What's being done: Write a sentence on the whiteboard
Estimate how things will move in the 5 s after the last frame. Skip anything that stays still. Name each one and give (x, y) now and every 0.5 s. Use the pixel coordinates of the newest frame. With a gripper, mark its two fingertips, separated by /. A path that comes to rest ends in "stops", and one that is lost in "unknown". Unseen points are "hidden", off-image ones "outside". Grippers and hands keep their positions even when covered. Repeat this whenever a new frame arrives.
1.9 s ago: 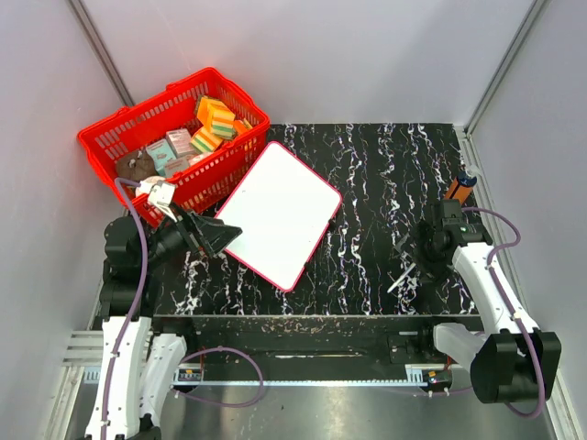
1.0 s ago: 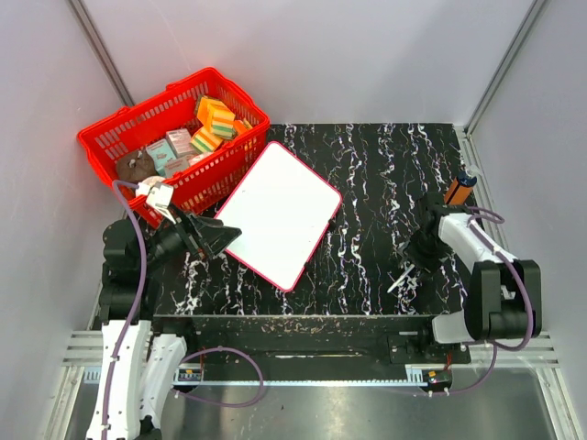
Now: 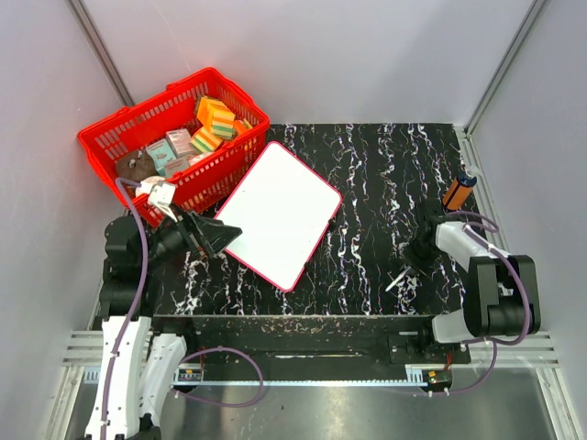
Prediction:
white marker with blue cap: (404, 273) (400, 270) (399, 232) (399, 210) (400, 208) (385, 205) (369, 206) (347, 187) (283, 165) (268, 174) (269, 186)
robot's left gripper: (223, 221)/(240, 227) (223, 219)/(241, 225) (268, 226)/(282, 239) (355, 235)/(371, 248) (389, 238)/(389, 238) (376, 238)/(377, 239) (356, 239)/(357, 241) (344, 223)/(344, 224) (286, 192)/(287, 192) (273, 203)/(274, 203) (274, 215)/(275, 216)
robot's right gripper: (403, 269)/(407, 273) (403, 269)/(403, 269) (404, 224)/(404, 224) (394, 212)/(394, 212) (395, 212)/(395, 212) (386, 207)/(401, 219) (382, 200)/(386, 205) (368, 198)/(371, 200) (342, 166)/(352, 171) (307, 189)/(317, 187) (276, 191)/(281, 189)

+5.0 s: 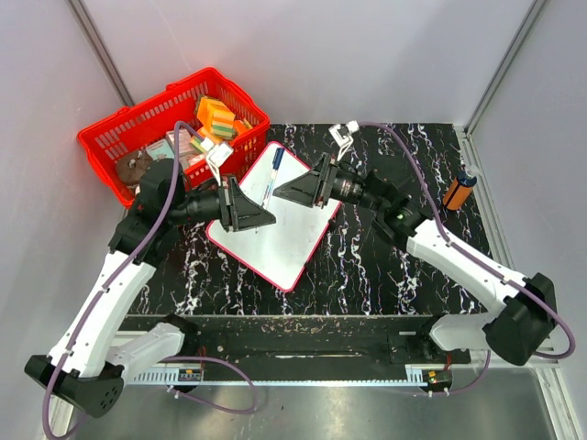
white marker with blue cap: (270, 187) (272, 190) (274, 191) (286, 190) (290, 190) (291, 188) (292, 188) (303, 190) (338, 199) (352, 202) (351, 203)
robot's left gripper: (274, 216)/(275, 217) (275, 220)/(276, 221) (275, 220)/(276, 222) (275, 218)/(278, 221) (283, 221)/(283, 221) (284, 218)/(284, 218) (284, 218)/(285, 219) (269, 224)/(280, 231) (232, 263)/(253, 253) (228, 261)/(245, 248) (237, 241)/(241, 239)
robot's right gripper: (274, 191)/(279, 189) (266, 192)/(267, 191) (265, 193)/(265, 193) (278, 191)/(278, 191) (285, 193)/(290, 189) (283, 197)/(286, 194) (283, 196)/(284, 196) (298, 197)/(298, 197) (338, 204)/(338, 204) (345, 206)/(345, 206) (343, 207)/(343, 207)

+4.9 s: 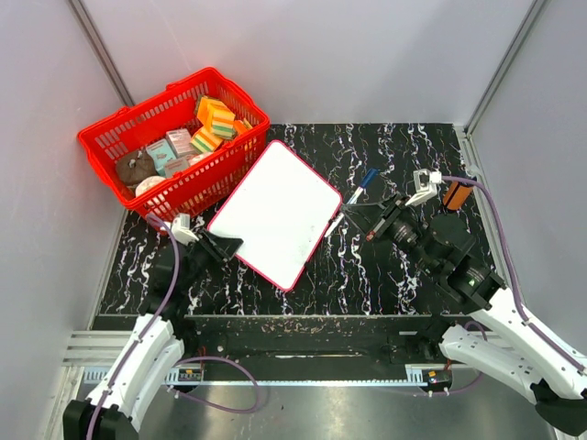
red-framed whiteboard: (277, 215) (280, 211) (292, 211) (304, 212) (317, 214) (335, 220) (344, 227) (341, 229) (338, 230) stops
white marker with blue cap: (351, 203) (350, 203) (353, 204) (356, 205) (360, 206) (365, 207) (369, 208) (371, 209) stops
robot's left gripper: (236, 242)/(241, 239) (243, 238)/(244, 237) (248, 234)/(249, 233) (260, 236)/(260, 236) (277, 238)/(278, 238) (299, 239)/(300, 239) (298, 243)/(298, 243) (296, 247)/(297, 248) (288, 257)/(295, 259) (273, 263)/(290, 271) (259, 258)/(279, 261)
robot's right gripper: (344, 207)/(344, 207) (343, 207)/(343, 207) (347, 208)/(347, 208) (352, 209)/(352, 209) (354, 209)/(354, 209) (358, 212)/(358, 212) (361, 212)/(361, 212) (362, 212)/(362, 212) (366, 212)/(366, 212) stops

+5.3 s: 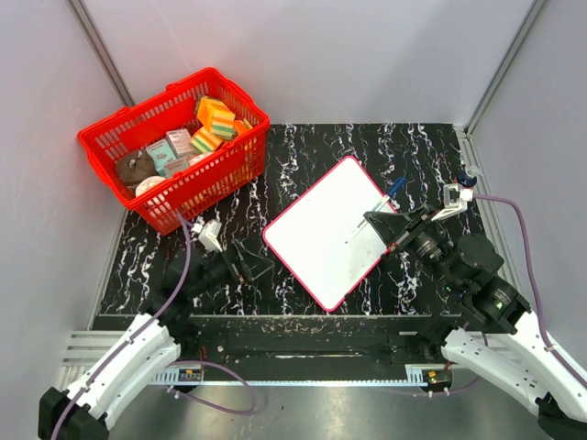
red-framed whiteboard: (336, 233) (336, 233) (336, 233) (336, 233) (341, 228) (349, 225) (351, 226) (351, 226) (347, 227) (341, 229) (337, 230)
white marker with blue cap: (375, 209) (374, 210) (374, 210) (375, 210) (375, 210) (374, 204) (369, 193) (361, 187) (364, 184) (371, 186) (371, 189)
robot's left gripper: (256, 265)/(272, 262) (264, 258)/(274, 254) (270, 255)/(278, 251) (278, 246)/(282, 245) (286, 235)/(287, 235) (293, 225)/(294, 225) (292, 226)/(293, 226) (292, 225)/(292, 225) (290, 224)/(291, 224) (276, 233)/(282, 237) (262, 227)/(276, 237)
robot's right gripper: (367, 213)/(367, 213) (366, 214)/(366, 214) (366, 214)/(366, 214) (368, 213)/(368, 213) (368, 213)/(368, 213) (365, 211)/(365, 211) (364, 196)/(364, 196) (352, 188)/(352, 188) (362, 186)/(362, 186) (365, 190)/(365, 190) (366, 192)/(366, 192)

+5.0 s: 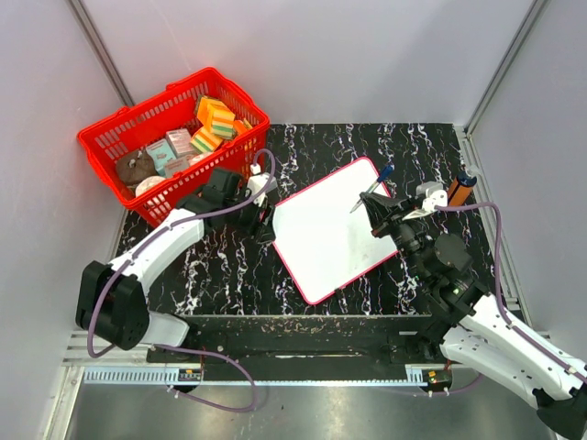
white marker with blue cap: (371, 189) (365, 190) (358, 192) (361, 189) (370, 181) (364, 165) (351, 166) (334, 178) (330, 189) (332, 193) (333, 194)
robot's left gripper: (262, 227)/(275, 237) (251, 219)/(272, 234) (244, 196)/(270, 212) (333, 192)/(347, 213) (354, 204)/(357, 209) (349, 205)/(349, 206) (334, 202)/(334, 203) (312, 214)/(312, 216) (309, 226)/(309, 228) (310, 232)/(310, 233) (310, 232)/(310, 234)
robot's right gripper: (366, 192)/(366, 192) (365, 192)/(365, 192) (358, 195)/(358, 195) (353, 189)/(353, 189) (361, 186)/(361, 186) (359, 199)/(379, 184) (341, 211)/(356, 183) (324, 216)/(330, 193) (311, 214)/(310, 195) (310, 211)/(309, 197) (308, 215)/(306, 202)

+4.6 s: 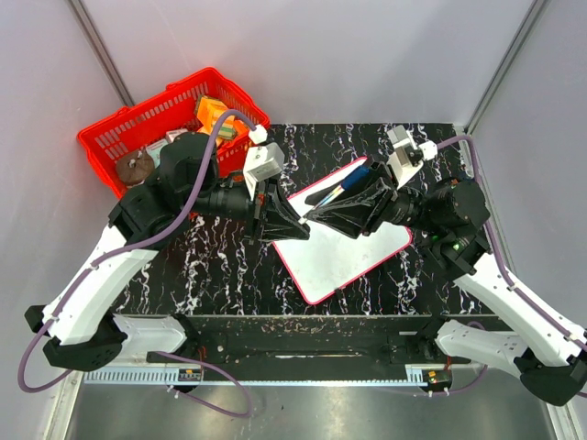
red-framed whiteboard: (337, 230) (337, 230) (337, 230) (337, 230) (337, 230) (337, 230) (337, 230) (341, 229) (346, 227) stops
white marker with blue cap: (333, 194) (333, 194) (331, 193) (358, 197) (371, 199) (371, 199) (372, 200) (372, 201) (375, 203) (372, 204) (359, 204)
robot's left gripper: (310, 232)/(310, 233) (310, 232)/(310, 234) (310, 231)/(310, 239) (283, 215)/(293, 245) (260, 232)/(277, 233) (263, 237)/(275, 234) (273, 233)/(279, 231) (279, 227)/(280, 227) (289, 223)/(289, 223) stops
robot's right gripper: (308, 212)/(307, 198) (306, 215)/(304, 203) (305, 207)/(305, 207) (338, 199)/(338, 199) (355, 195)/(355, 195) (355, 195)/(355, 195) (355, 196)/(355, 196) (356, 198)/(356, 198) (356, 199)/(356, 199) (364, 197)/(364, 197) (344, 203)/(344, 203)

